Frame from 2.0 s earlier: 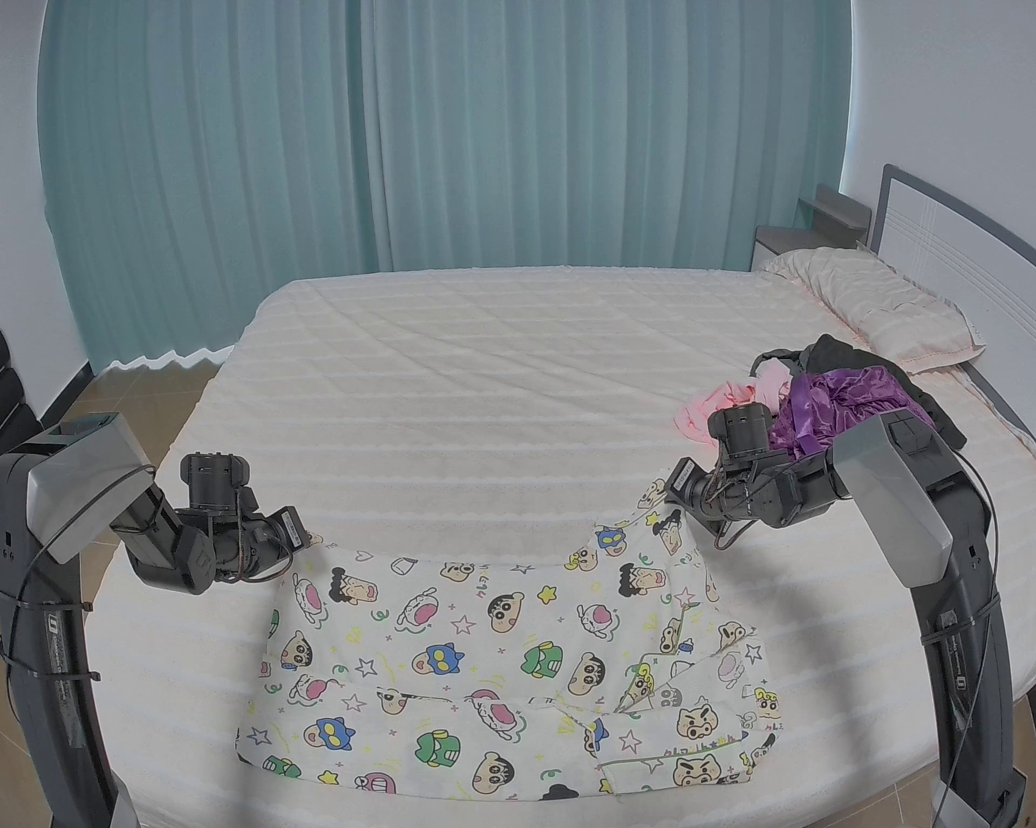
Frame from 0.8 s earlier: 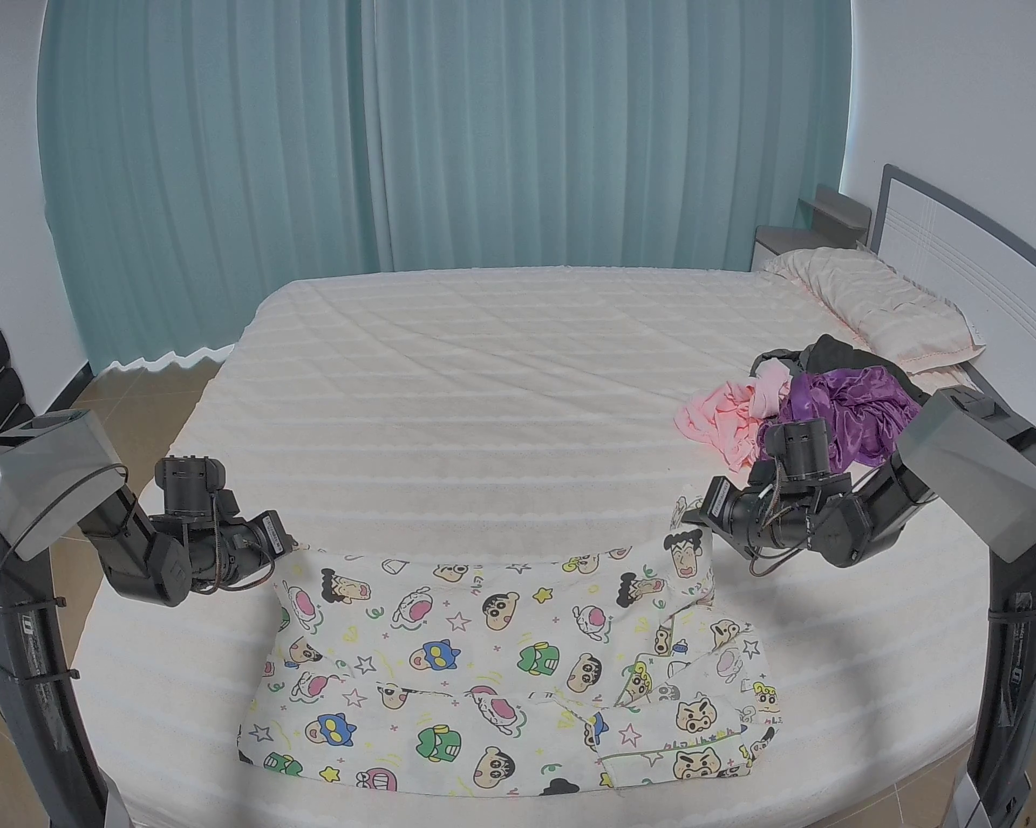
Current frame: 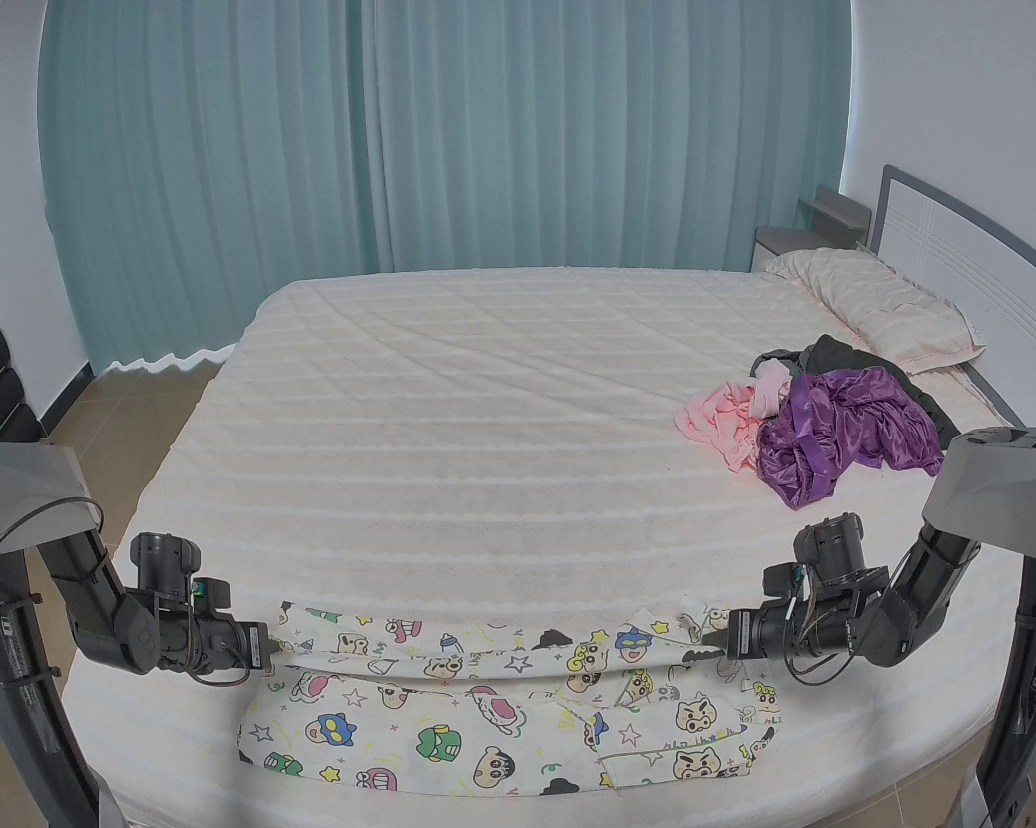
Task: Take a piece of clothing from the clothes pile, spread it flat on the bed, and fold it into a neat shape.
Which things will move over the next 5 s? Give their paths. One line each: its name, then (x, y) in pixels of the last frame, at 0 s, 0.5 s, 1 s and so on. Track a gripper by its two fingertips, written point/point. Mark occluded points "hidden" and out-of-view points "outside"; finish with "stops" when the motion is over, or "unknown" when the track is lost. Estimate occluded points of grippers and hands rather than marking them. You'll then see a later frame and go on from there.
robot's left gripper: (273, 644)/(276, 644) (268, 675)/(292, 677) (230, 673)/(276, 652) (226, 650)/(249, 594) (224, 643)/(247, 589) (225, 644)/(247, 589) (226, 644)/(248, 590) (226, 644)/(249, 590) (226, 644)/(249, 590) (227, 646)/(251, 593) (227, 650)/(253, 598)
robot's right gripper: (705, 638)/(706, 638) (690, 670)/(713, 668) (695, 641)/(755, 646) (685, 615)/(743, 625) (694, 638)/(738, 644) (716, 616)/(719, 616) (707, 603)/(710, 602) (697, 584)/(700, 584) (680, 574)/(739, 574) (695, 598)/(756, 606) (685, 632)/(740, 659)

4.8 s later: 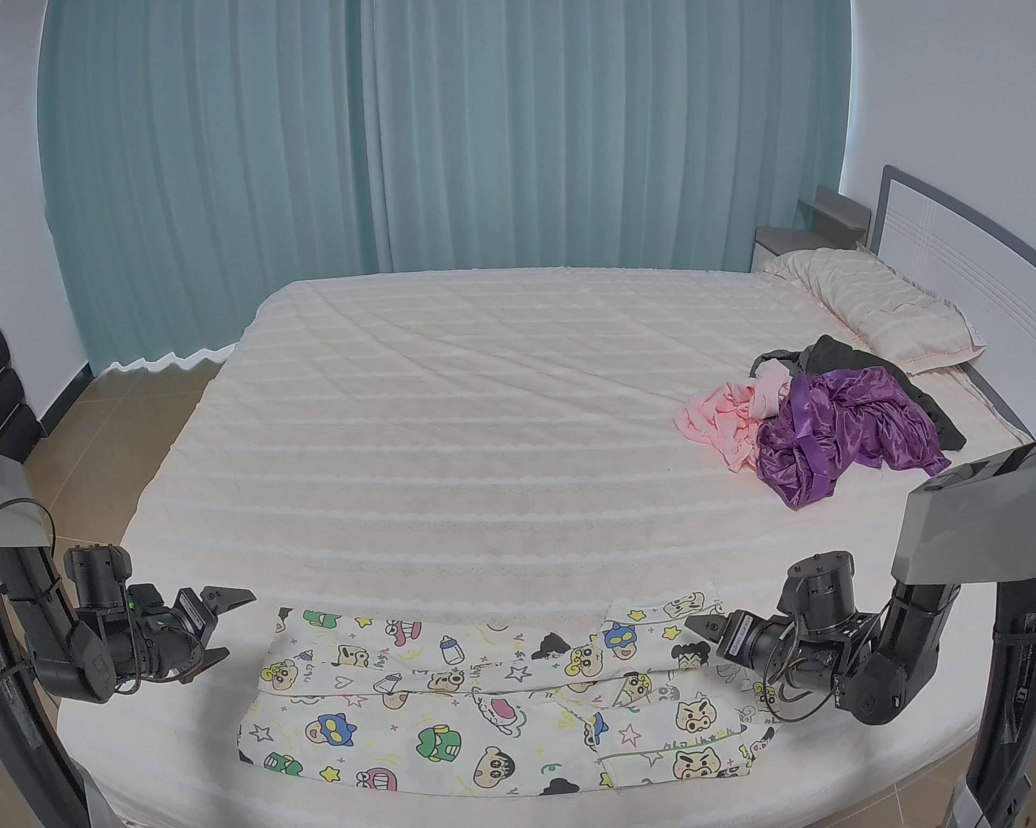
robot's left gripper: (227, 649)/(252, 597) (227, 650)/(253, 599) (227, 650)/(253, 599) (227, 651)/(253, 600) (231, 665)/(264, 622) (246, 652)/(290, 618) (274, 645)/(324, 623) (276, 648)/(328, 632) (284, 652)/(321, 643) (280, 639)/(282, 638) (275, 599)/(277, 598)
robot's right gripper: (690, 621)/(746, 646) (679, 627)/(729, 655) (712, 647)/(714, 648) (720, 669)/(723, 670) (692, 640)/(751, 668) (698, 627)/(757, 656) (698, 628)/(758, 657) (696, 631)/(756, 659) (697, 631)/(757, 660) (698, 630)/(758, 659) (702, 601)/(759, 633)

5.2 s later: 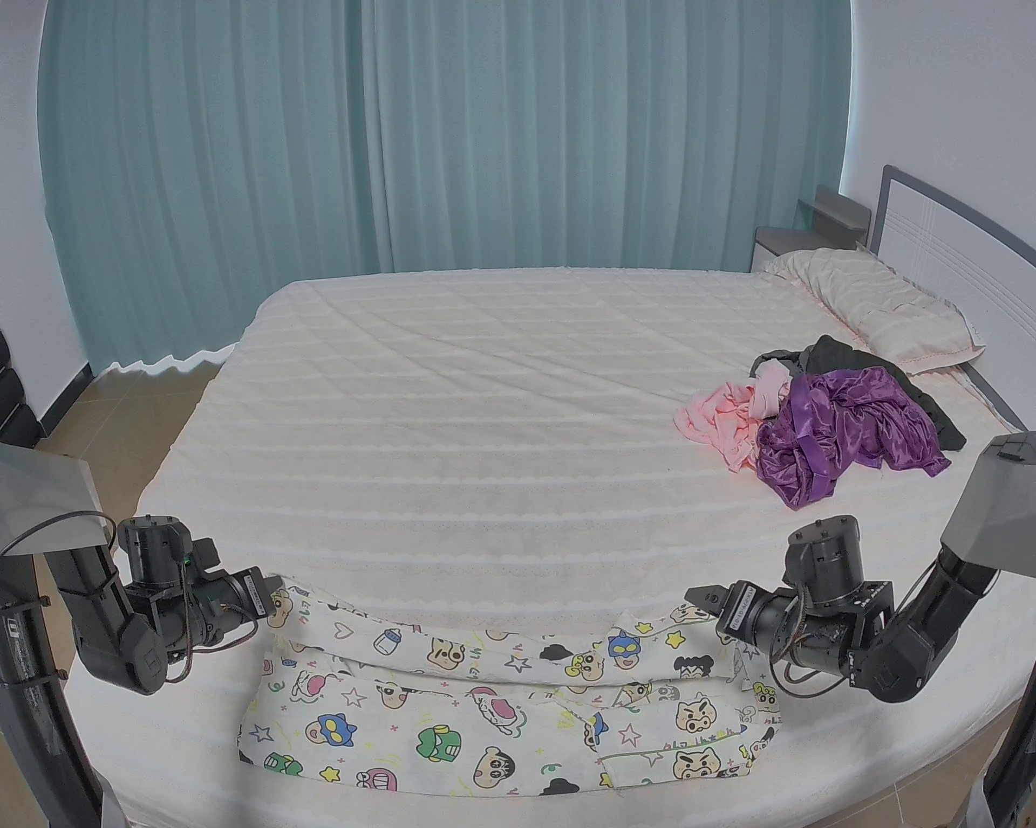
robot's left gripper: (278, 582)/(280, 581) (287, 567)/(289, 566) (284, 584)/(286, 582) (281, 563)/(283, 561) (285, 598)/(287, 596) (279, 642)/(288, 638) (256, 637)/(308, 616) (267, 633)/(321, 616) (277, 646)/(322, 636) (293, 629)/(295, 629) (293, 567)/(295, 565)
robot's right gripper: (692, 594)/(752, 624) (628, 631)/(701, 642) (629, 650)/(702, 656) stops

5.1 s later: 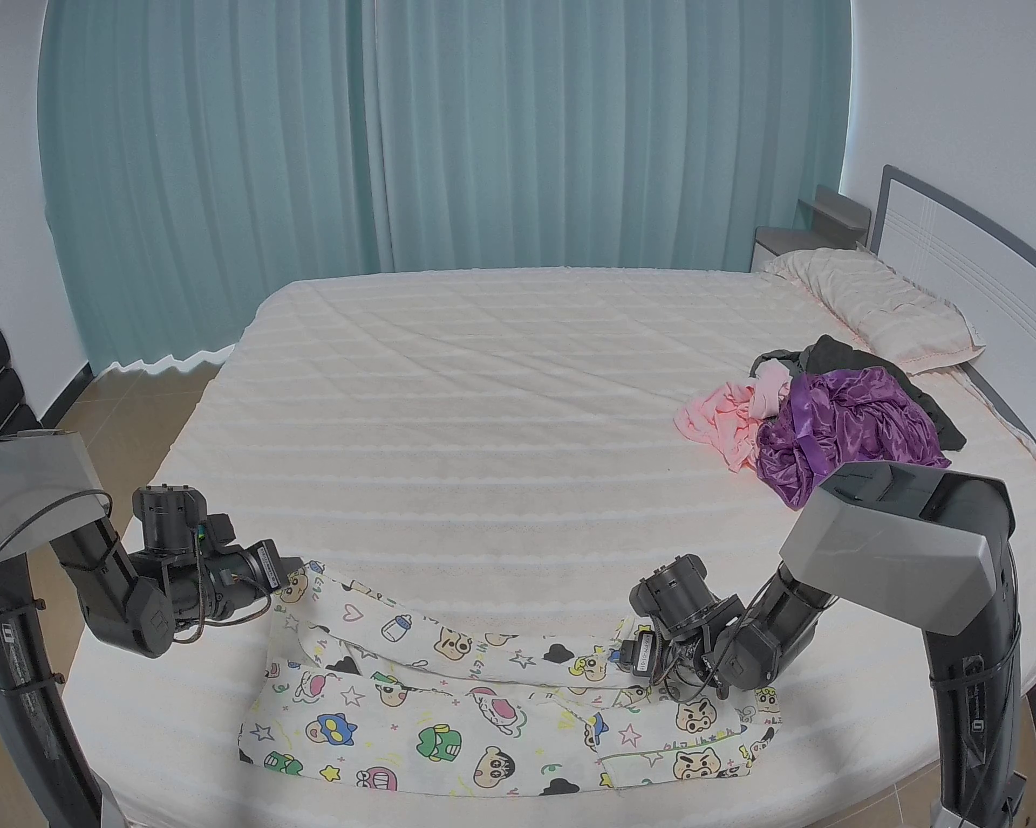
white cartoon-print shirt: (503, 697) (505, 702) (507, 704) (507, 705) (507, 705) (507, 705) (507, 705) (501, 704) (472, 699) (443, 694) (419, 689)
robot's left gripper: (297, 563)/(299, 562) (283, 619)/(285, 618) (279, 660)/(281, 660) (243, 674)/(299, 669) (224, 671)/(269, 645) (251, 656)/(305, 639) (274, 664)/(335, 662) (287, 689)/(311, 691) (285, 682)/(289, 682) (239, 659)/(242, 659) (147, 621)/(149, 619)
robot's right gripper: (628, 650)/(700, 658) (628, 650)/(700, 658) (628, 651)/(700, 658) (628, 651)/(701, 658) (654, 628)/(729, 638) (725, 630)/(800, 649) (751, 626)/(824, 646) (746, 632)/(820, 651) stops

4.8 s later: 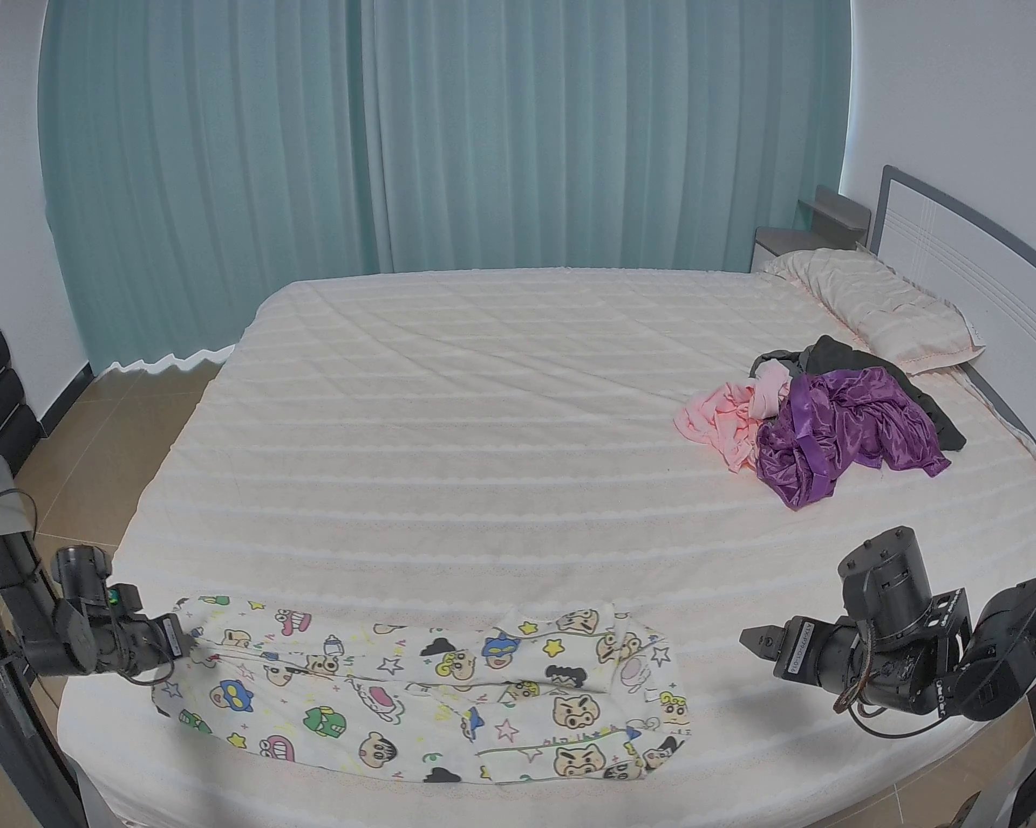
white cartoon-print shirt: (426, 691) (410, 687) (393, 684) (377, 681) (392, 683) (407, 684) (419, 686) (419, 686) (420, 681) (424, 659) (440, 647)
robot's left gripper: (190, 643)/(193, 642) (96, 582)/(98, 580) (138, 573)/(140, 571) (259, 585)/(263, 583) (418, 611)/(422, 610) (445, 643)/(509, 617) (462, 629)/(540, 588) (458, 629)/(533, 586) (358, 680)/(415, 626) (352, 686)/(398, 623) (349, 691)/(390, 625)
robot's right gripper: (747, 635)/(821, 653) (747, 634)/(821, 653) (747, 634)/(821, 653) (747, 634)/(821, 653) (746, 636)/(820, 654) (745, 639)/(819, 657) (743, 643)/(817, 661) (740, 644)/(814, 661) (721, 644)/(793, 663) (696, 647)/(764, 667) (661, 652)/(724, 673)

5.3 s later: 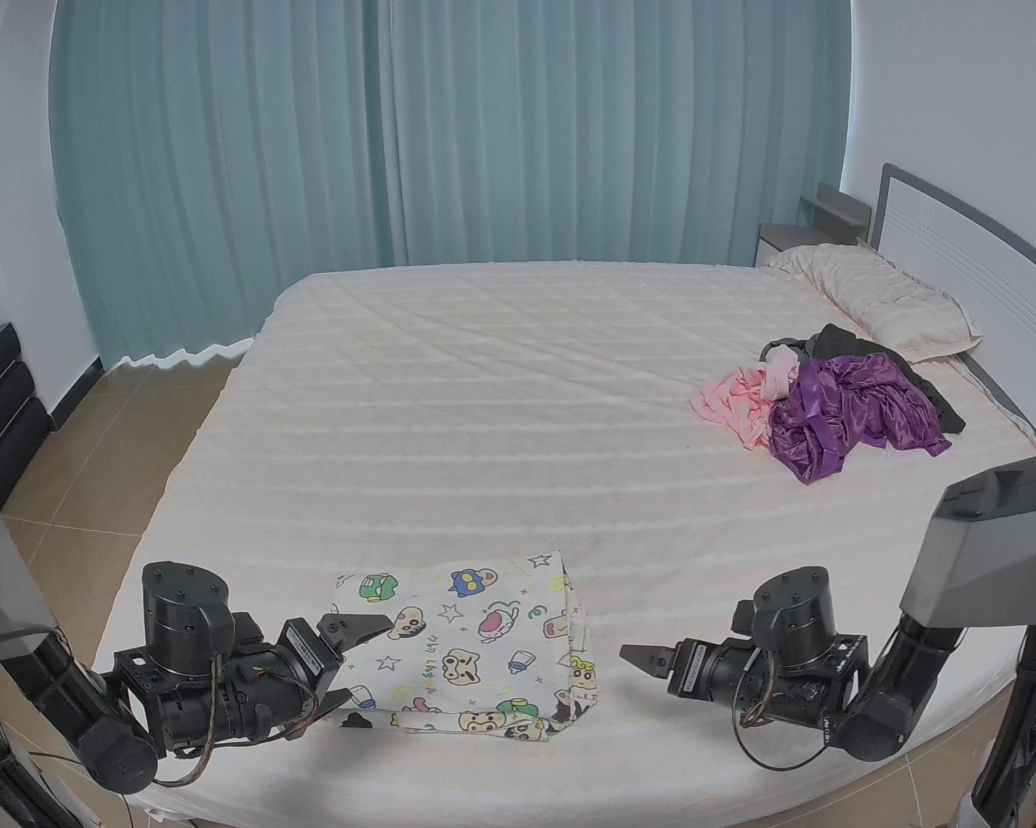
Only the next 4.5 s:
white cartoon-print shirt: (461, 648) (478, 654) (490, 659) stops
robot's left gripper: (350, 690)/(389, 624) (367, 696)/(406, 636) (371, 704)/(413, 645) (371, 705)/(413, 646) (372, 707)/(414, 649) (374, 707)/(412, 644) (363, 715)/(399, 651) (355, 707)/(390, 644) stops
robot's right gripper: (627, 648)/(692, 662) (572, 686)/(641, 688) (553, 704)/(616, 702) (591, 709)/(594, 709) (619, 714)/(622, 714) (595, 677)/(664, 678) (574, 578)/(640, 592) (581, 563)/(646, 576) (556, 574)/(614, 581) (604, 567)/(607, 568)

